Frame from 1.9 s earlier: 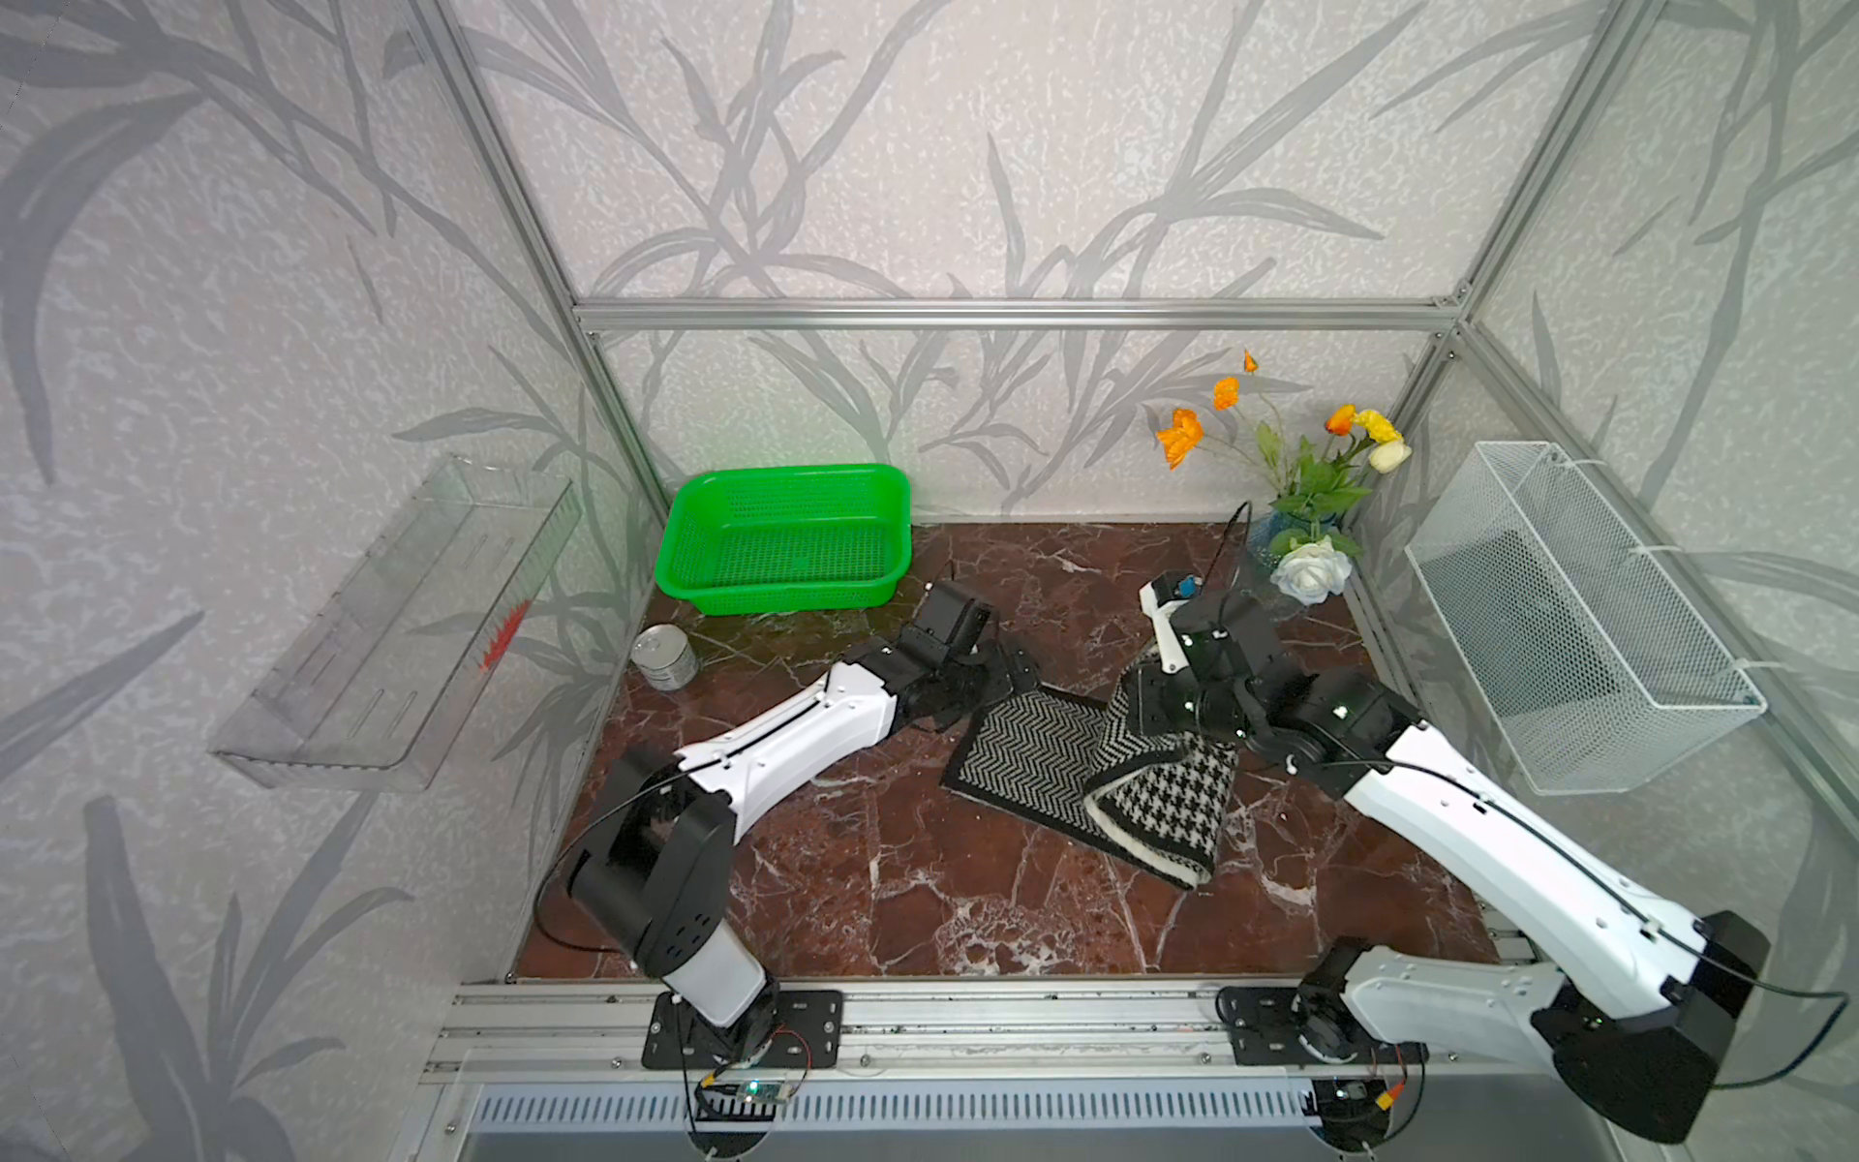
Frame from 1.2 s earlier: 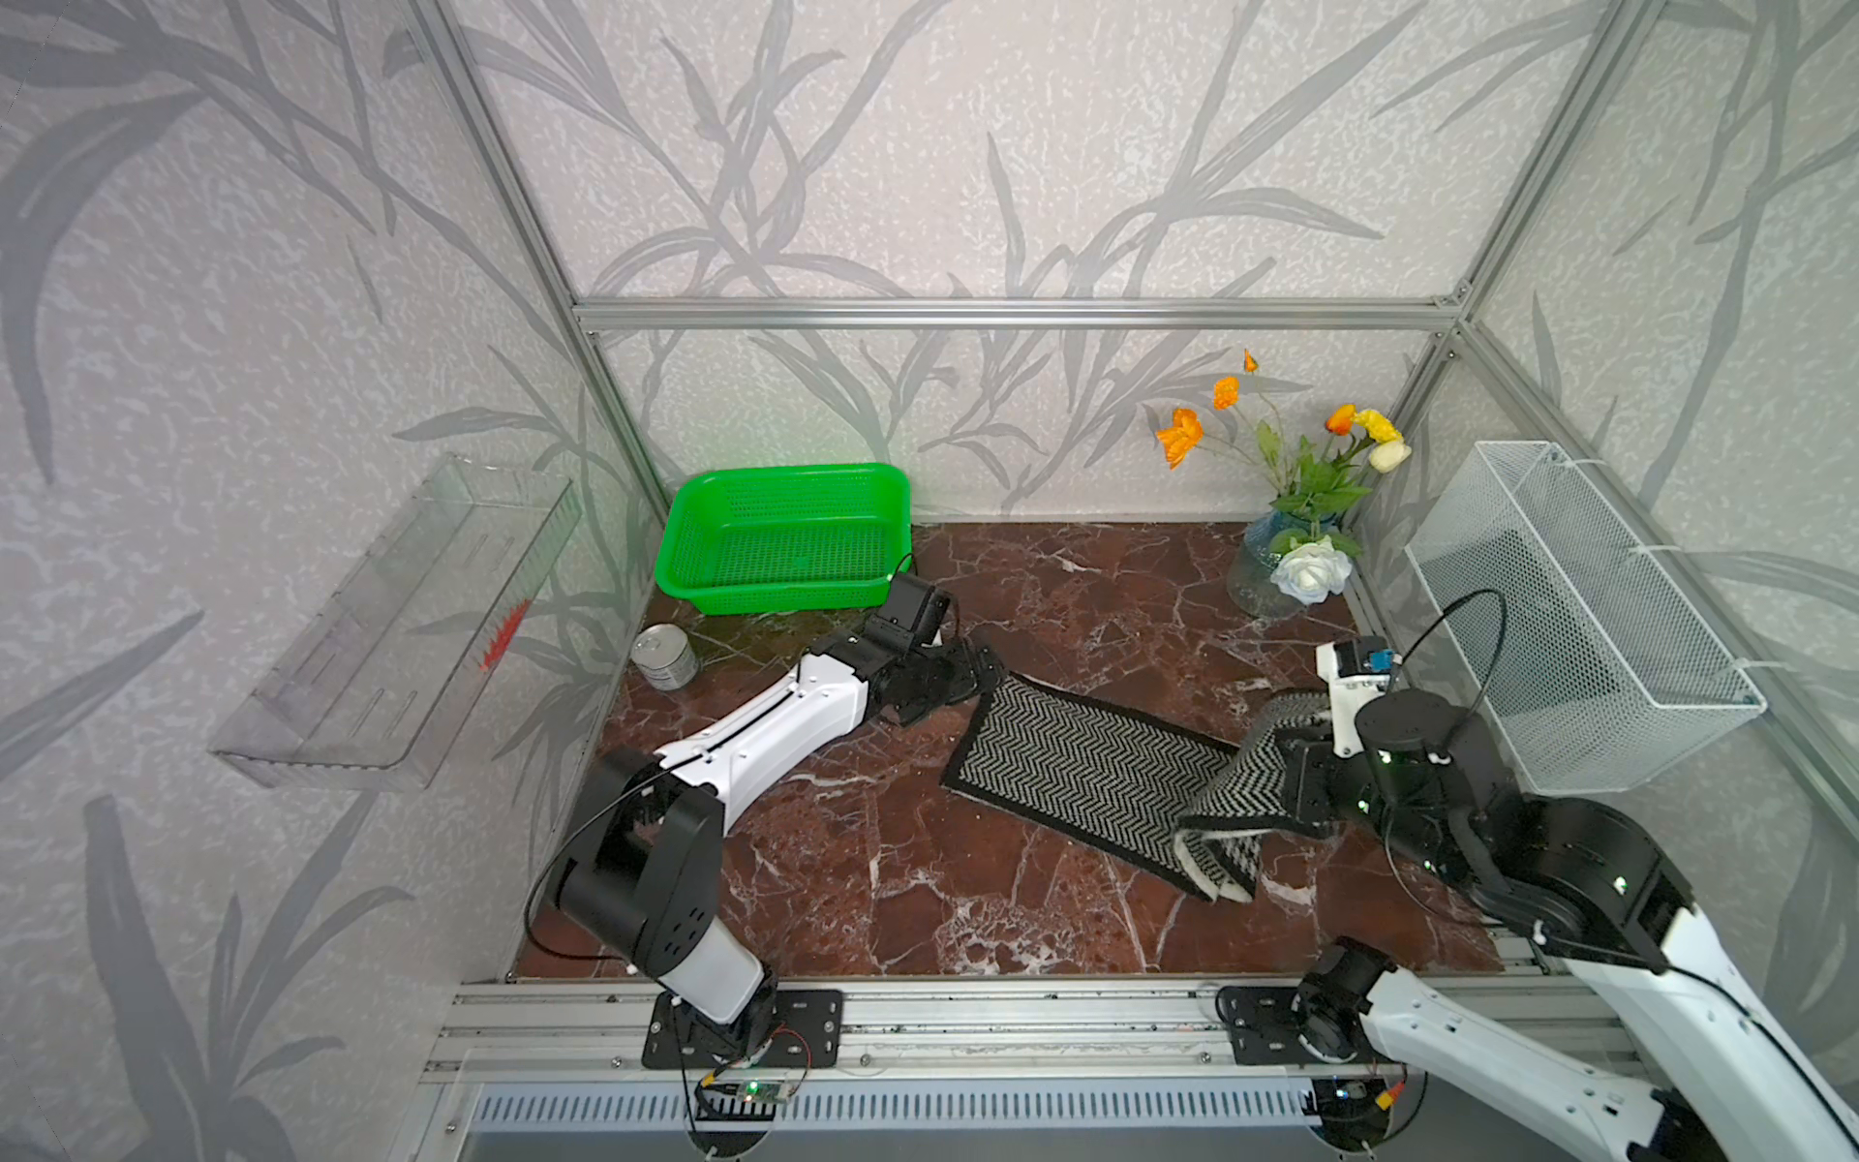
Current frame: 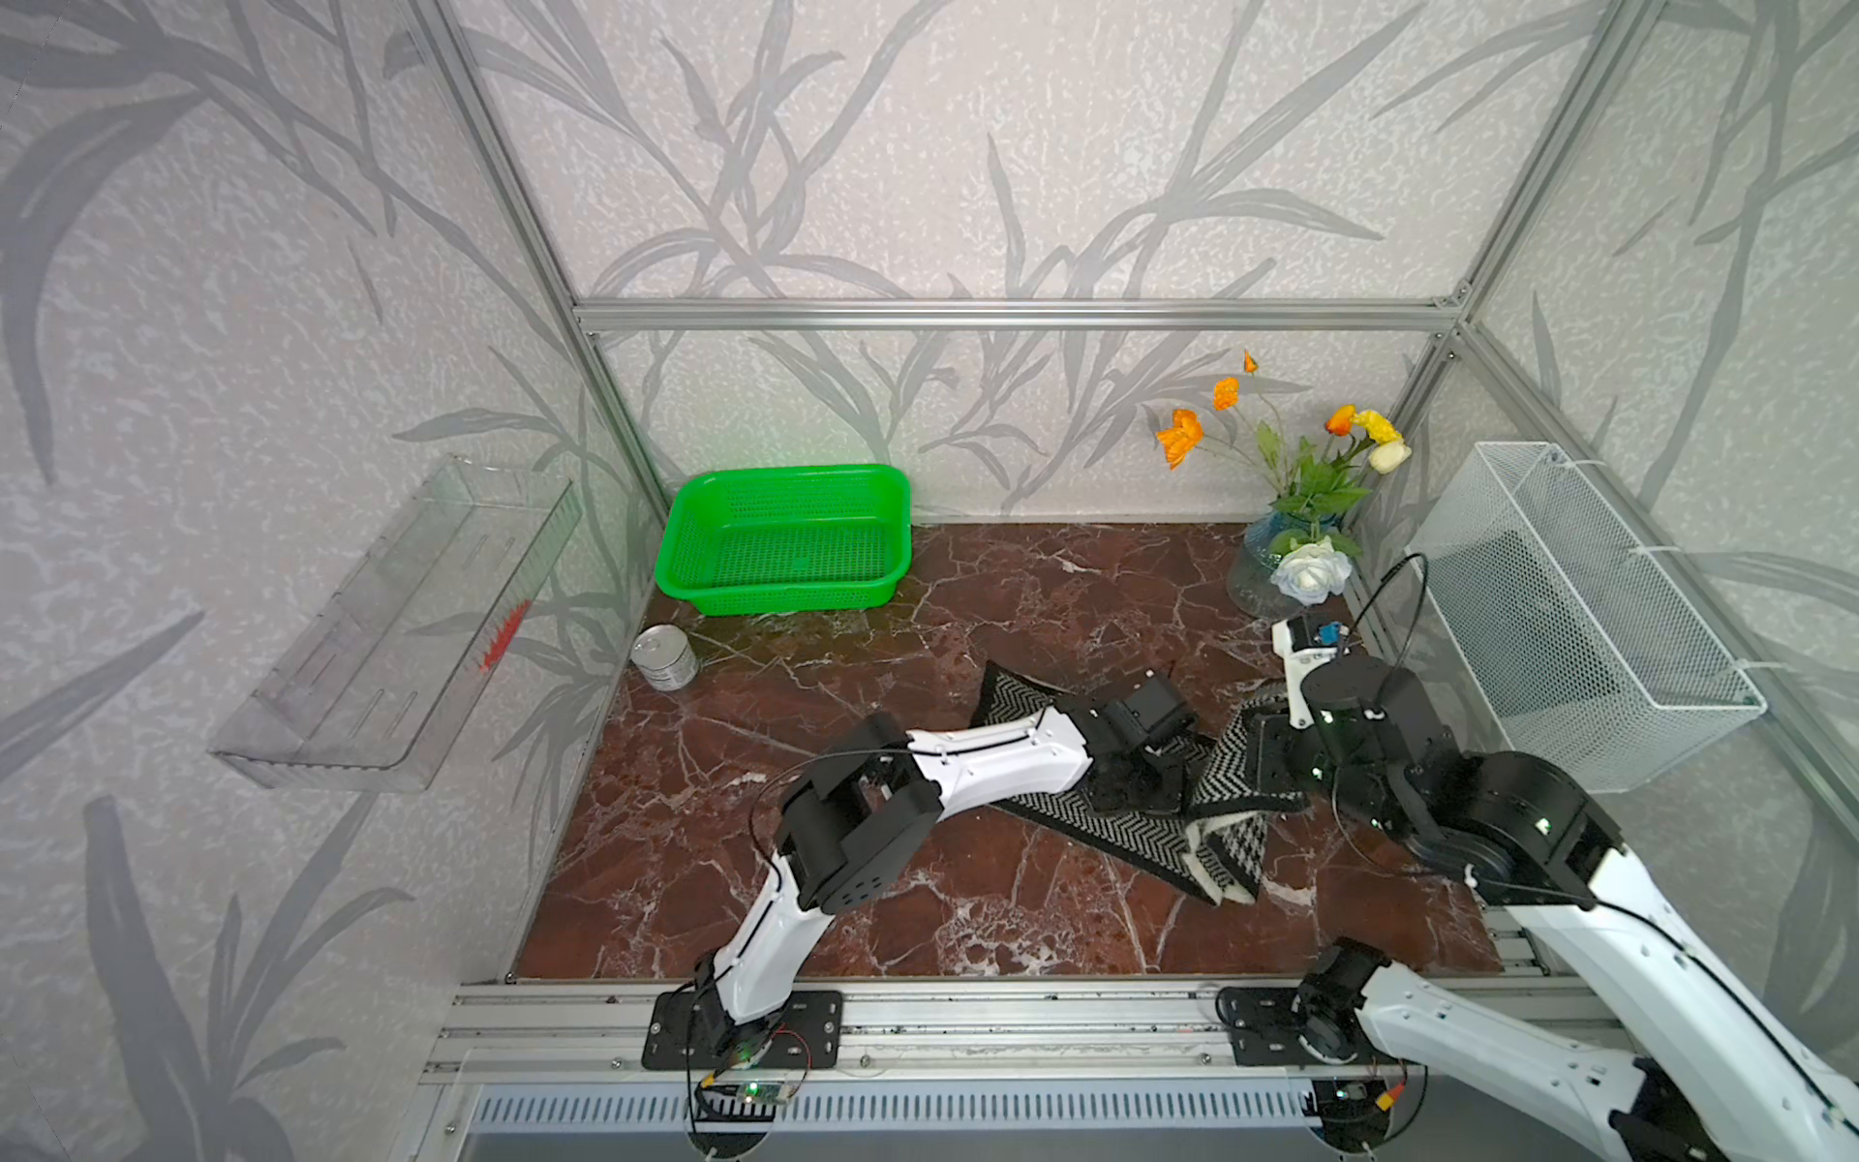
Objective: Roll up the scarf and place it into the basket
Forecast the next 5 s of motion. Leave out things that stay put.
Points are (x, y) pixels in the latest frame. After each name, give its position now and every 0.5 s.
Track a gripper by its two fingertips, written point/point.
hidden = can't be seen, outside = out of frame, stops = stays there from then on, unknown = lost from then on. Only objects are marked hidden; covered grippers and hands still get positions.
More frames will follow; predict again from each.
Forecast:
black and white houndstooth scarf: (1133, 781) (1129, 783) (1125, 779) (1110, 770) (1085, 766) (1065, 755) (1065, 766) (1072, 761) (1072, 761) (1075, 758) (1059, 747)
left gripper: (1194, 802)/(1208, 767) (1224, 832)/(1237, 801) (1190, 812)/(1204, 783) (1125, 755)/(1137, 727) (1004, 698)/(1016, 675) (965, 705)/(978, 679) (961, 715)/(975, 688) (976, 729)/(988, 700) (969, 732)/(981, 706) (961, 732)/(976, 706) (940, 712)/(957, 687)
right gripper: (1252, 752)/(1252, 732) (1229, 747)/(1229, 727) (1208, 749)/(1208, 729) (1173, 747)/(1173, 726) (1110, 729)/(1110, 709) (1038, 702)/(1038, 682) (1005, 689)/(1005, 666) (1121, 691)/(1124, 654) (1157, 743)/(1165, 708) (1159, 752)/(1165, 720) (1152, 756)/(1158, 724)

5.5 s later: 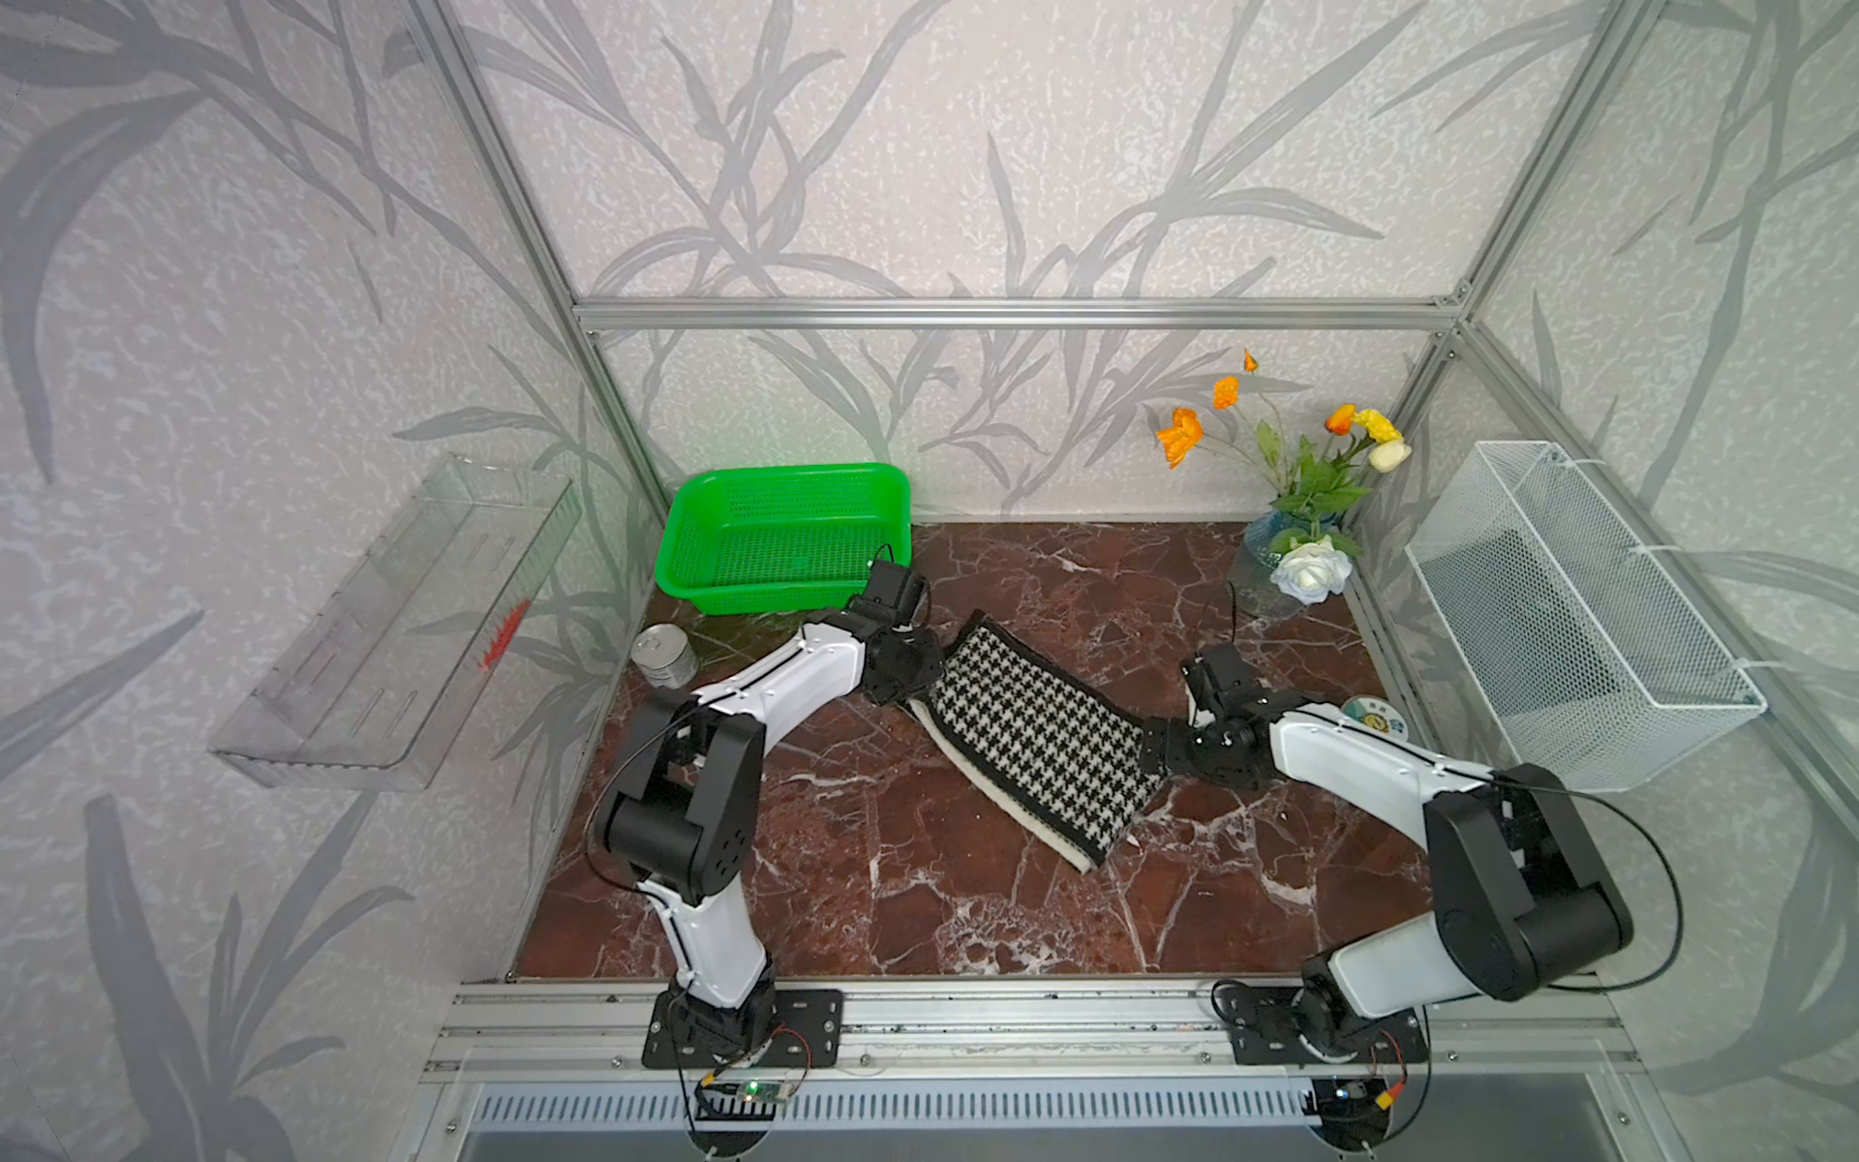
black and white houndstooth scarf: (1040, 735) (1020, 718) (1006, 706) (993, 694) (993, 694) (996, 694) (1000, 694) (1001, 694) (992, 693) (964, 688) (964, 688)
left gripper: (918, 691)/(938, 668) (919, 666)/(944, 646) (930, 637)/(957, 622) (941, 607)/(970, 598) (938, 596)/(970, 590) (979, 738)/(997, 716) (967, 744)/(980, 721) (942, 719)/(946, 694) (914, 695)/(907, 668) (877, 690)/(862, 658) (874, 694)/(860, 665)
right gripper: (1144, 761)/(1150, 729) (1115, 777)/(1115, 745) (1081, 810)/(1070, 778) (1046, 842)/(1025, 810) (1049, 828)/(1025, 796) (1056, 840)/(1030, 810) (1059, 848)/(1036, 823) (1049, 844)/(1027, 822) (1018, 836)/(997, 815) (963, 848)/(936, 824) (992, 856)/(965, 833)

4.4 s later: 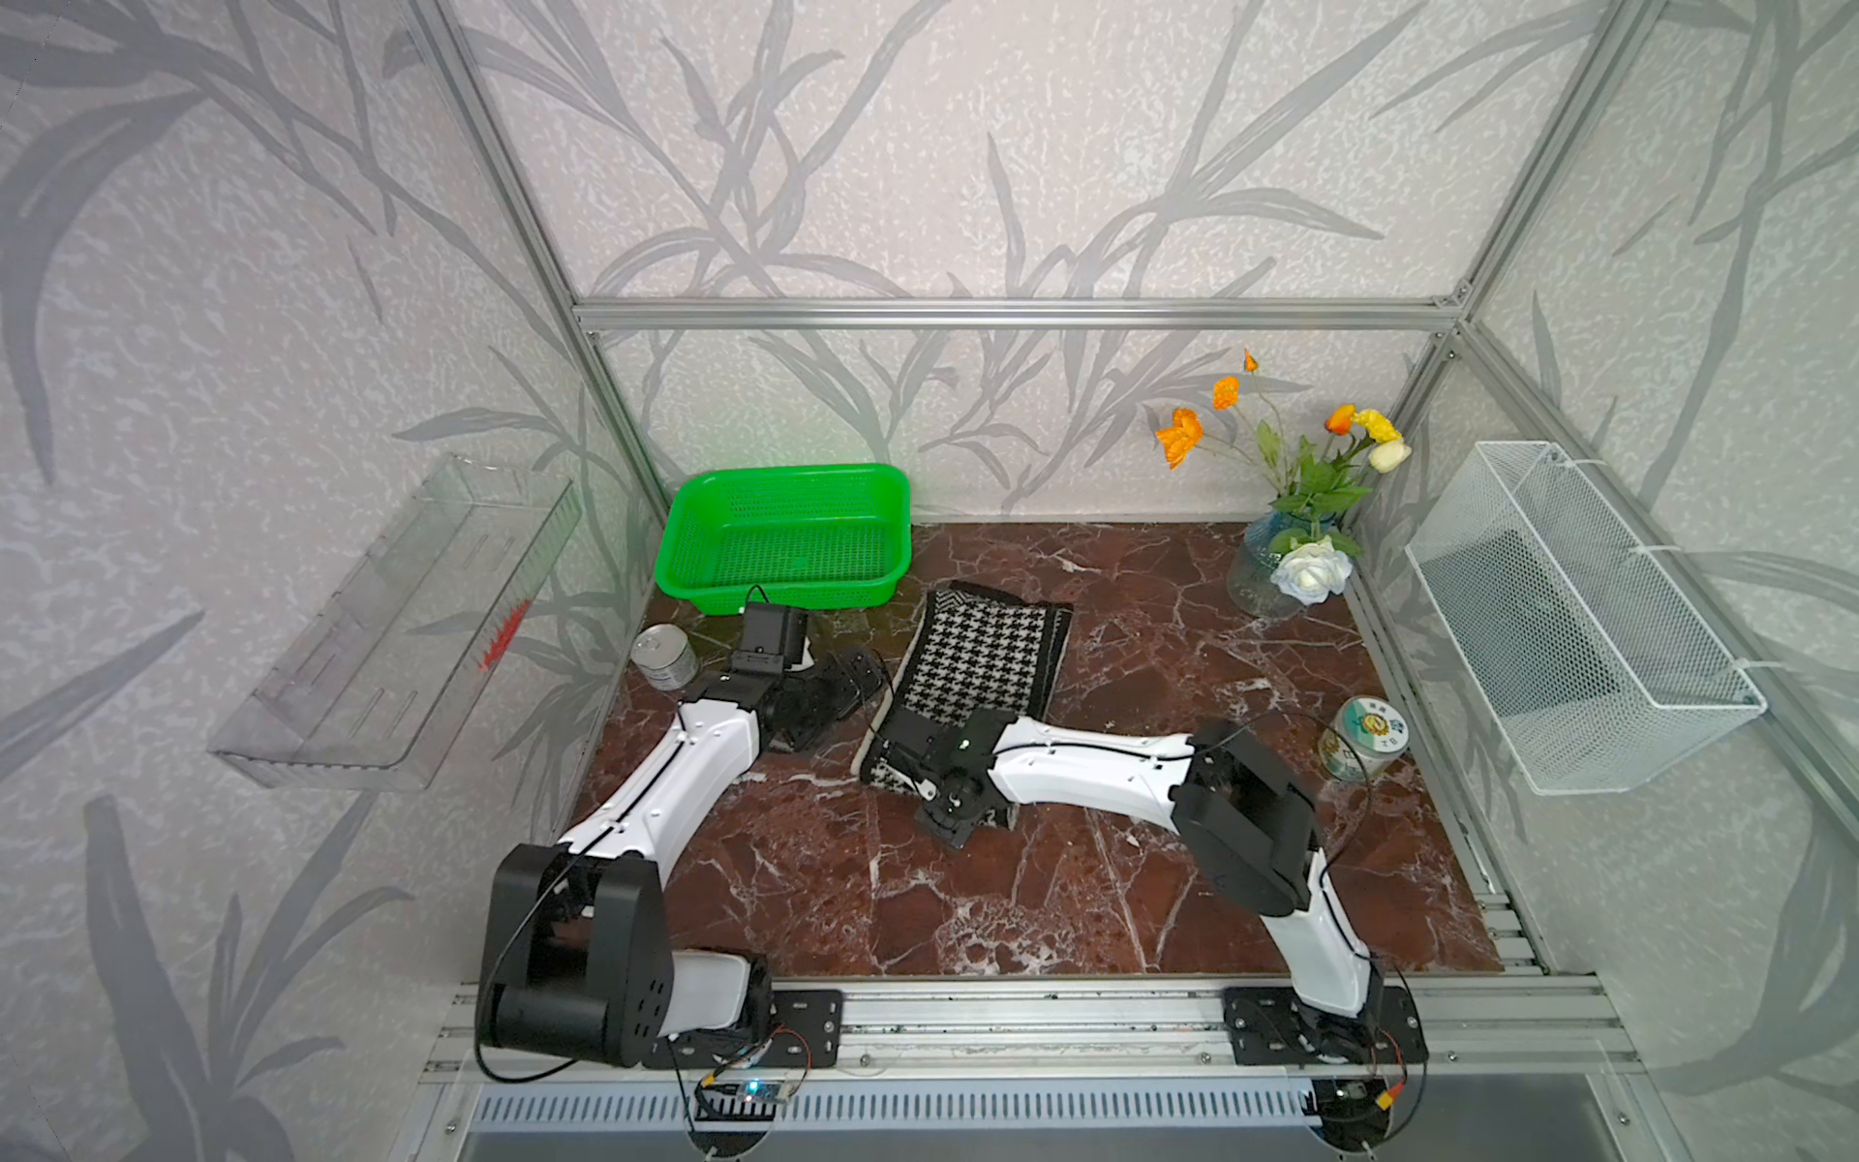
black and white houndstooth scarf: (964, 688) (964, 688) (963, 692) (959, 702) (973, 681) (981, 677) (989, 667) (999, 655) (1005, 649) (1003, 652) (984, 677)
left gripper: (877, 688)/(863, 657) (874, 694)/(860, 665) (873, 693)/(857, 663) (872, 698)/(856, 666) (905, 702)/(893, 673) (940, 680)/(928, 653) (944, 674)/(935, 647) (940, 674)/(935, 646) (941, 672)/(938, 641) (938, 672)/(933, 641) (911, 675)/(901, 646)
right gripper: (956, 845)/(929, 822) (990, 857)/(964, 834) (992, 848)/(965, 826) (978, 816)/(959, 800) (988, 773)/(976, 760) (1004, 755)/(993, 743) (996, 761)/(981, 746) (982, 772)/(961, 752) (975, 784)/(952, 762) (984, 786)/(962, 767) (987, 778)/(968, 758)

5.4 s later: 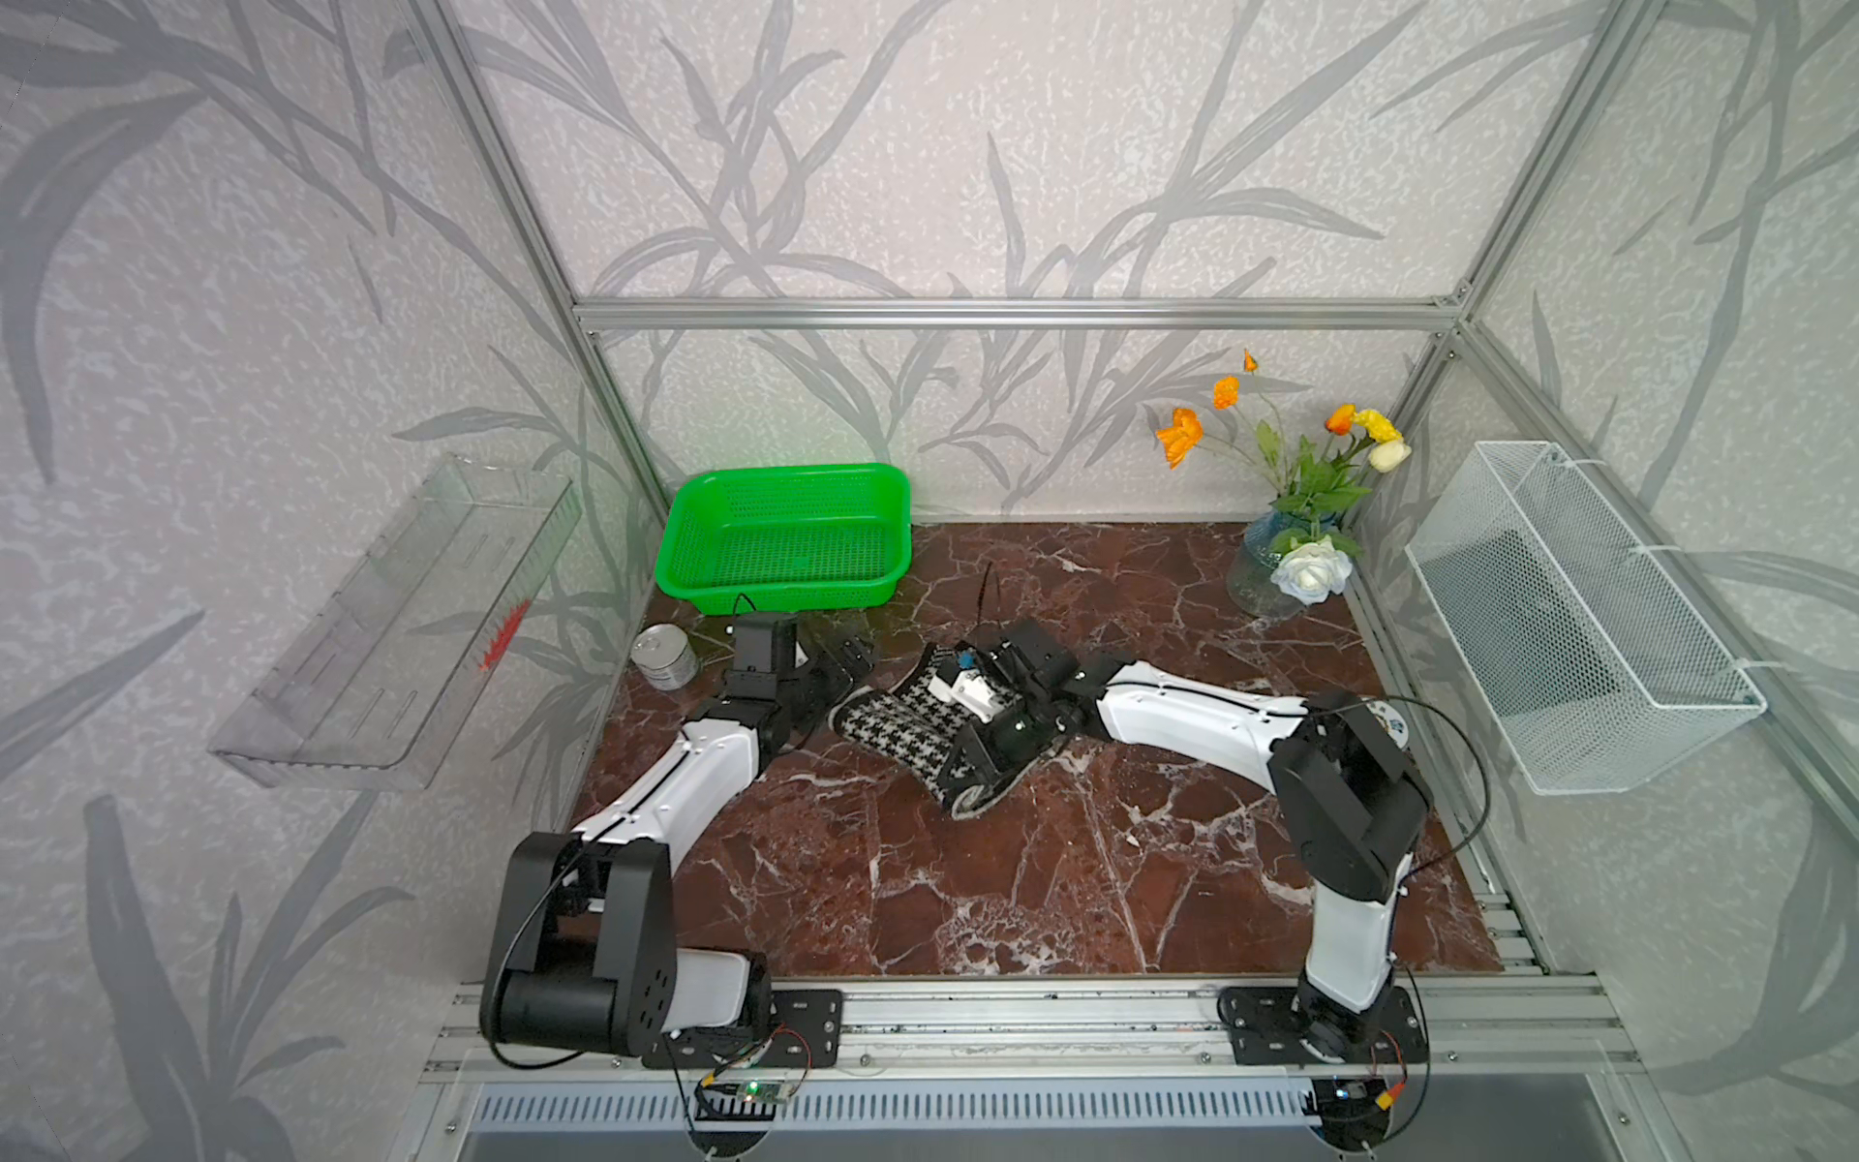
black and white houndstooth scarf: (950, 726) (954, 711) (962, 704) (971, 698) (973, 693) (974, 688) (977, 686) (980, 684) (971, 691) (938, 728) (959, 715)
left gripper: (871, 671)/(857, 642) (878, 673)/(861, 644) (923, 656)/(907, 627) (949, 644)/(935, 617) (953, 642)/(940, 616) (956, 639)/(942, 613) (959, 639)/(945, 613) (959, 640)/(943, 613) (937, 643)/(920, 614) (889, 650)/(872, 622) (880, 671)/(863, 645)
right gripper: (979, 784)/(964, 758) (985, 756)/(975, 734) (992, 747)/(981, 726) (1014, 742)/(1000, 722) (961, 766)/(942, 741) (932, 790)/(911, 767) (934, 804)/(914, 784) (953, 797)/(932, 779) (969, 786)/(949, 764) (973, 795)/(957, 767) (1005, 770)/(996, 744)

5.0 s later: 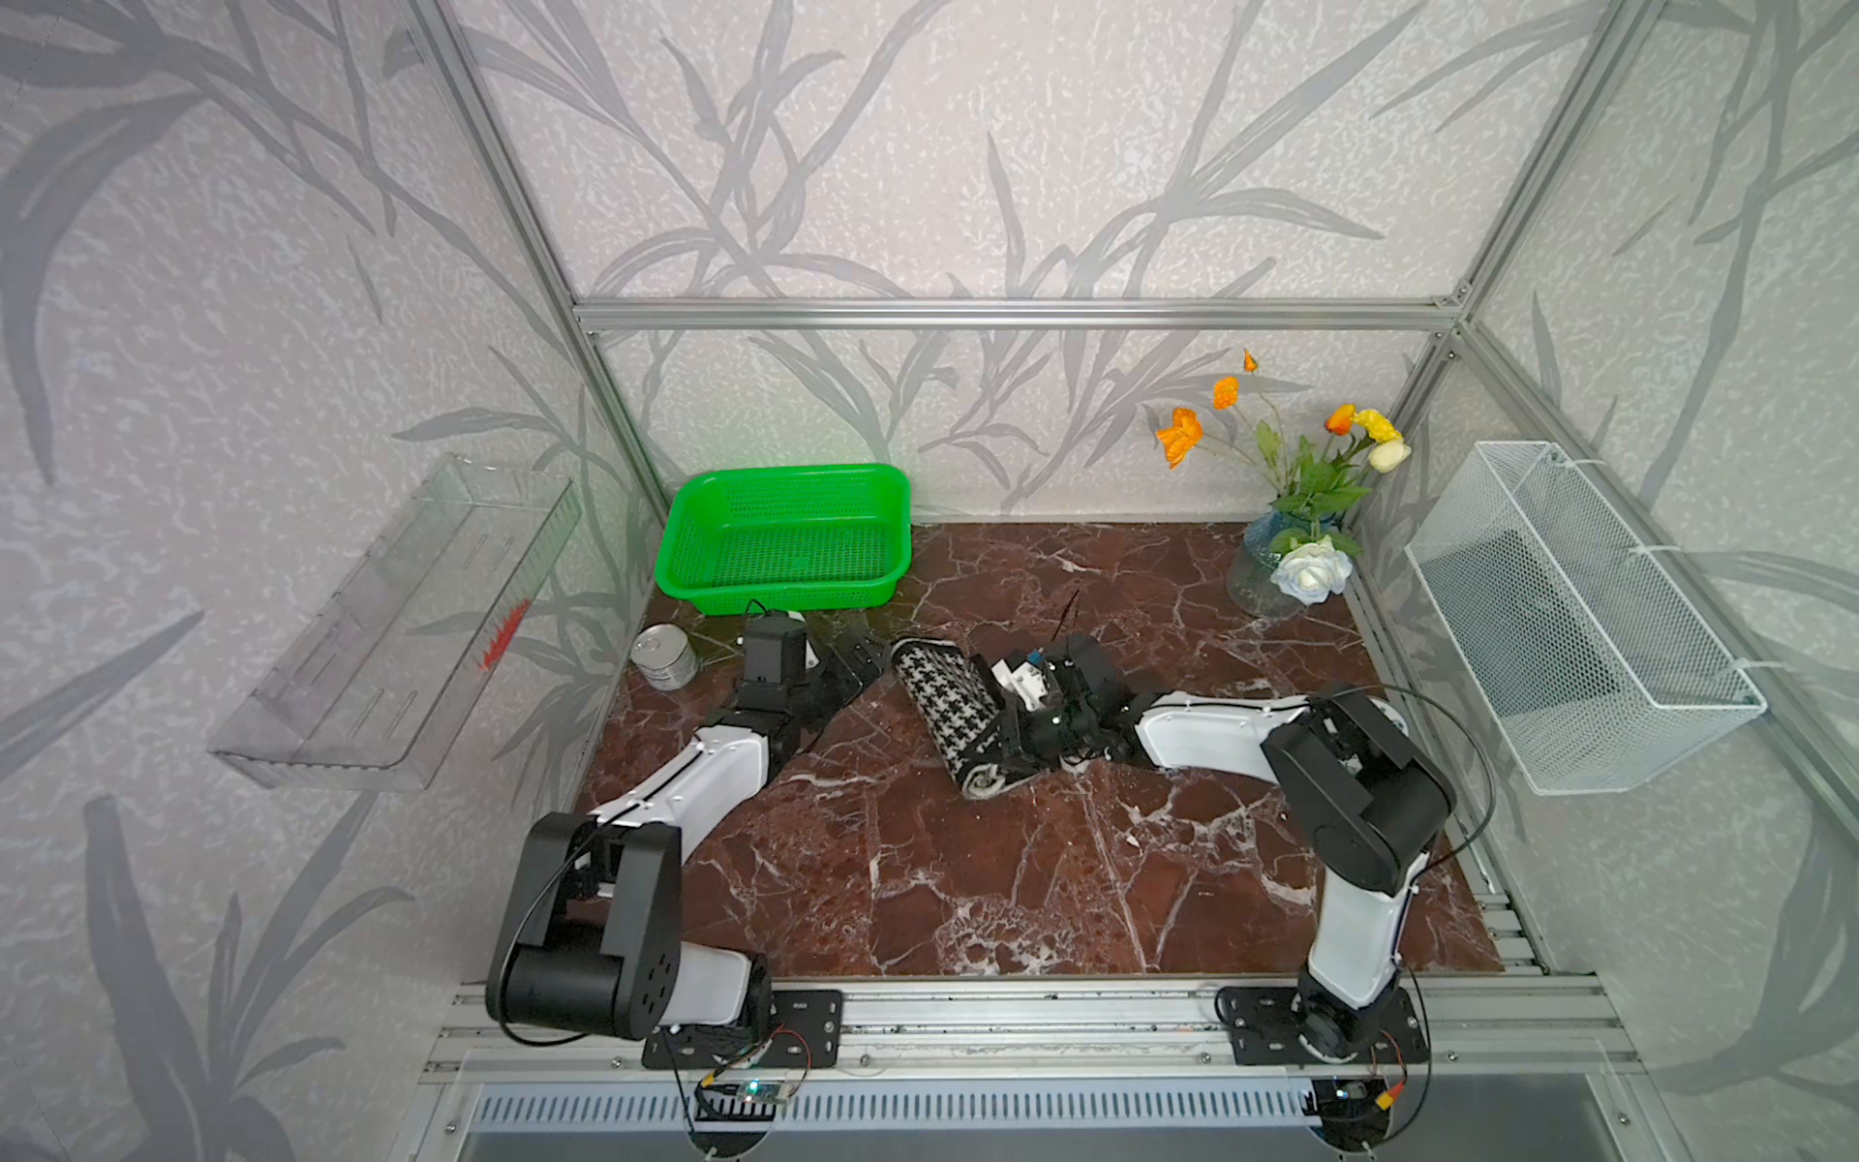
black and white houndstooth scarf: (959, 715) (982, 694) (988, 691) (993, 687) (1001, 682) (1008, 672) (972, 602) (849, 453) (796, 514) (798, 537) (795, 552)
left gripper: (880, 671)/(863, 645) (909, 683)/(892, 657) (967, 691)/(953, 662) (996, 691)/(979, 658) (1003, 688)/(989, 654) (1006, 676)/(993, 644) (971, 607)/(956, 577) (843, 483)/(826, 449) (790, 545)/(776, 516) stops
right gripper: (1005, 770)/(996, 744) (1022, 752)/(1017, 729) (1028, 752)/(1022, 729) (1035, 751)/(1026, 728) (1041, 745)/(1033, 724) (1056, 728)/(1054, 704) (1070, 705)/(1078, 678) (1121, 740)/(1109, 708) (1117, 736)/(1103, 704) (1109, 719)/(1094, 689) (1102, 700)/(1090, 671)

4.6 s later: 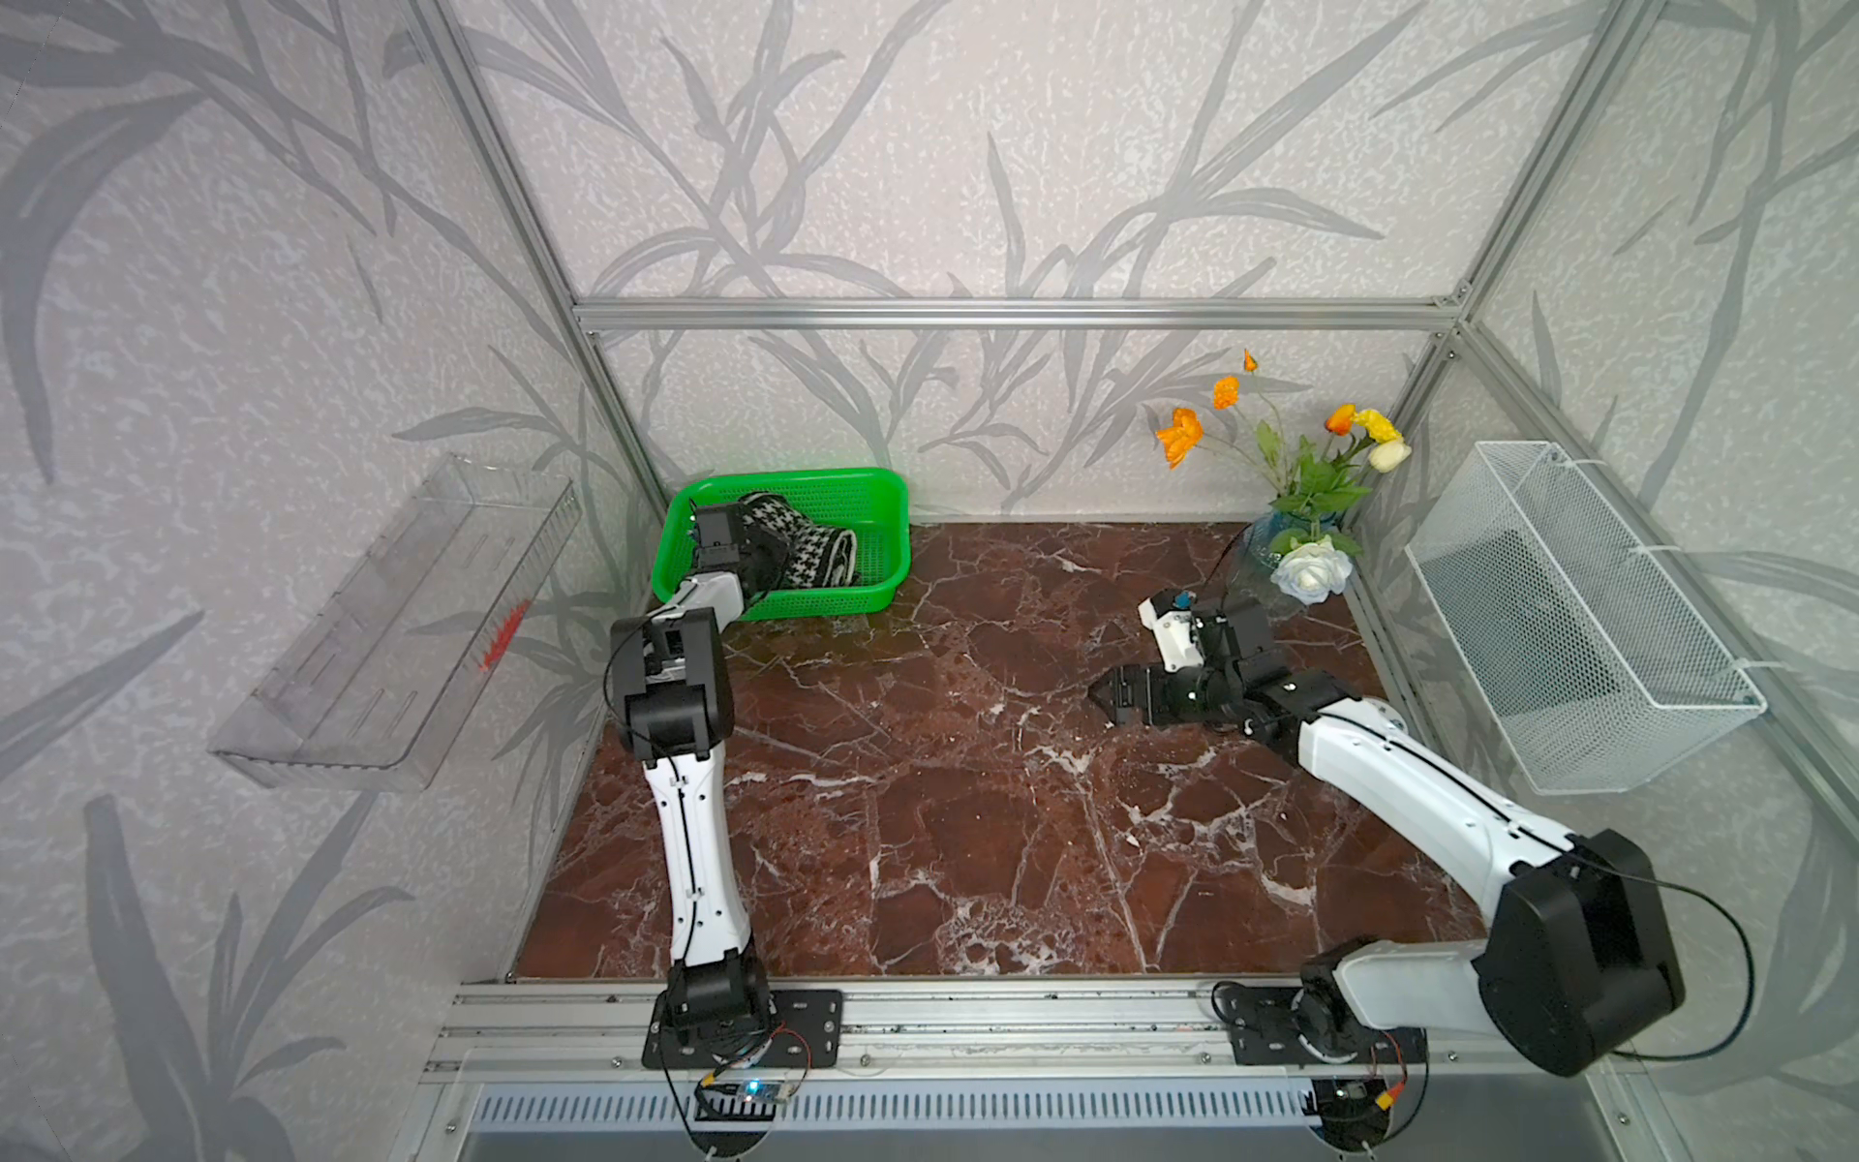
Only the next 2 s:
left gripper: (790, 558)/(779, 532) (787, 537)/(776, 508) (735, 590)/(717, 561) (798, 727)/(778, 702) (813, 719)/(796, 694)
right gripper: (1107, 715)/(1092, 686) (1101, 694)/(1089, 665) (1173, 665)/(1168, 633) (1202, 734)/(1199, 701) (1200, 728)/(1197, 696)

